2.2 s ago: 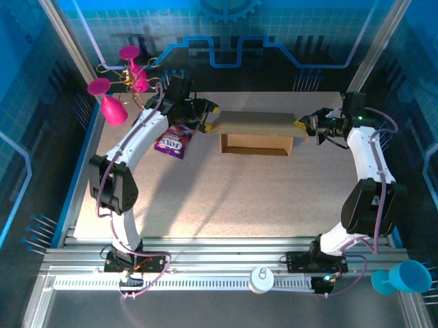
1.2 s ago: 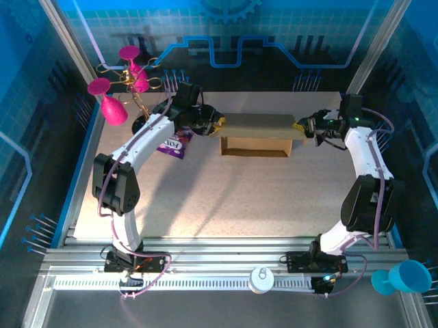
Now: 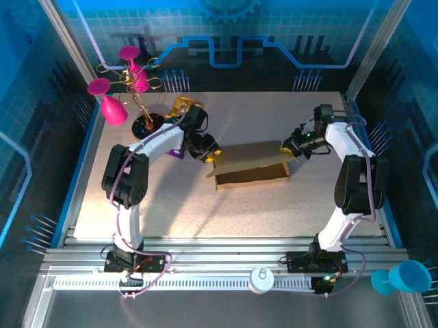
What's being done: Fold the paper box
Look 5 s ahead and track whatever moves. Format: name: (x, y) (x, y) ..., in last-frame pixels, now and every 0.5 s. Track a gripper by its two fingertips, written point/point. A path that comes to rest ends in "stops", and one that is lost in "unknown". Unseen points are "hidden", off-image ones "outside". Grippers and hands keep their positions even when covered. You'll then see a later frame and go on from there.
brown cardboard box: (251, 164) (251, 166) (250, 170) (250, 170) (250, 170) (247, 167) (244, 163) (243, 161) (242, 157) (242, 155) (241, 158)
robot's left gripper: (213, 159)/(218, 154) (211, 167)/(218, 162) (209, 169)/(215, 165) (207, 162)/(215, 157) (209, 173)/(214, 169) (211, 168)/(211, 167) (207, 167)/(207, 167) (204, 167)/(205, 166) (190, 159)/(198, 147) (196, 169)/(201, 152) (205, 167)/(207, 149)
robot's right gripper: (281, 151)/(282, 152) (280, 157)/(285, 160) (283, 155)/(292, 160) (283, 155)/(293, 162) (276, 156)/(285, 165) (272, 155)/(281, 166) (267, 154)/(277, 165) (259, 151)/(265, 160) (264, 150)/(267, 159) (264, 149)/(267, 160) (265, 154)/(267, 165)

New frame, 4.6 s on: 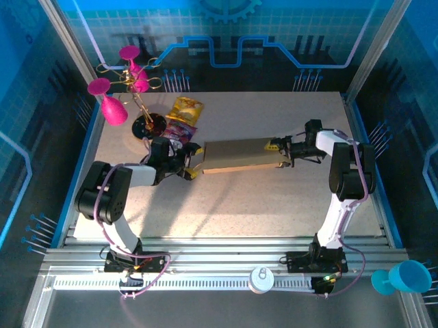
brown cardboard box: (242, 155) (241, 159) (241, 159) (239, 158) (232, 163) (221, 162) (216, 159) stops
robot's left gripper: (199, 169)/(203, 151) (206, 166)/(208, 148) (215, 167)/(215, 154) (213, 168)/(213, 156) (202, 175)/(201, 162) (191, 178)/(190, 166) (190, 175)/(188, 164) stops
robot's right gripper: (264, 150)/(267, 160) (265, 154)/(267, 164) (265, 153)/(267, 164) (265, 146)/(270, 163) (283, 124)/(291, 137) (273, 139)/(282, 136) (263, 138)/(271, 133) (258, 139)/(263, 136) (259, 137)/(260, 137) (258, 138)/(260, 137) (257, 139)/(257, 139)

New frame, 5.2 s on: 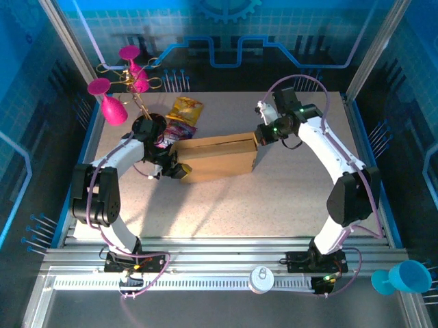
robot's left gripper: (189, 173)/(188, 163) (189, 173)/(188, 163) (185, 173)/(183, 158) (173, 177)/(172, 155) (153, 158)/(159, 150) (160, 152)/(172, 152) (163, 145)/(175, 148) (165, 145)/(173, 147) (166, 147)/(172, 148) (169, 147)/(170, 147) (171, 148)/(172, 148)

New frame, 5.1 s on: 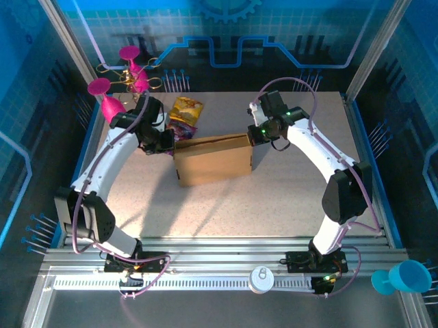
brown cardboard box: (213, 160) (214, 160) (215, 160) (216, 160) (217, 159) (219, 162) (220, 162) (220, 163) stops
robot's left gripper: (172, 149)/(172, 149) (173, 145)/(174, 145) (174, 145)/(175, 144) (176, 144)/(177, 143) (177, 145)/(178, 145) (179, 151)/(180, 151) (180, 149)/(181, 148) (180, 152)/(181, 152) (182, 155)/(183, 155) (183, 149)/(183, 149) (184, 152)/(184, 152)
robot's right gripper: (251, 139)/(251, 139) (252, 139)/(252, 139) (253, 140)/(253, 140) (255, 140)/(255, 140) (256, 139)/(256, 139) (257, 141)/(257, 141) (258, 141)/(258, 141) stops

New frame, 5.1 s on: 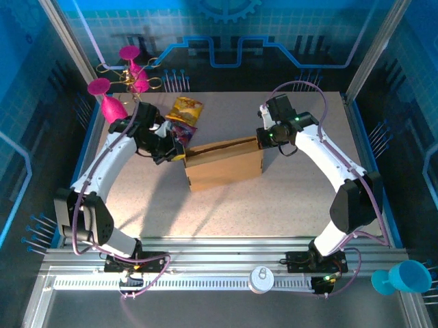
robot's left gripper: (184, 156)/(185, 156) (186, 159)/(186, 159) (186, 161)/(186, 161) (188, 170)/(188, 170) (183, 173)/(190, 168) (177, 169)/(180, 154) (187, 176)/(187, 156) (189, 173)/(188, 159) (190, 176)/(190, 164) (190, 175)/(190, 166) (191, 174)/(190, 167)
robot's right gripper: (260, 142)/(261, 142) (261, 142)/(261, 142) (261, 142)/(261, 142) (261, 144)/(262, 144) (260, 145)/(260, 145) (260, 145)/(260, 145) (260, 145)/(260, 145) (259, 146)/(259, 146) (255, 148)/(262, 146) (257, 139)/(268, 143) (259, 145)/(266, 152)

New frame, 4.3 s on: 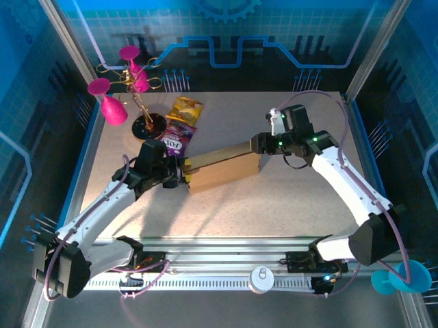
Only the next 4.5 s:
brown cardboard box: (222, 167) (222, 167) (223, 167) (225, 167) (233, 174) (237, 183) stops
robot's left gripper: (190, 175)/(190, 166) (191, 175)/(190, 167) (191, 174)/(190, 168) (191, 172)/(191, 168) (202, 188)/(203, 183) (198, 209)/(202, 201) (149, 179)/(160, 158) (121, 189)/(145, 180) (131, 169)/(153, 164) (140, 160)/(161, 158)
robot's right gripper: (253, 144)/(264, 144) (258, 140)/(266, 147) (261, 147)/(266, 151) (263, 150)/(266, 152) (276, 171)/(280, 173) (280, 188)/(286, 192) (295, 147)/(317, 158) (292, 171)/(316, 171) (284, 160)/(307, 157) (285, 151)/(309, 149)

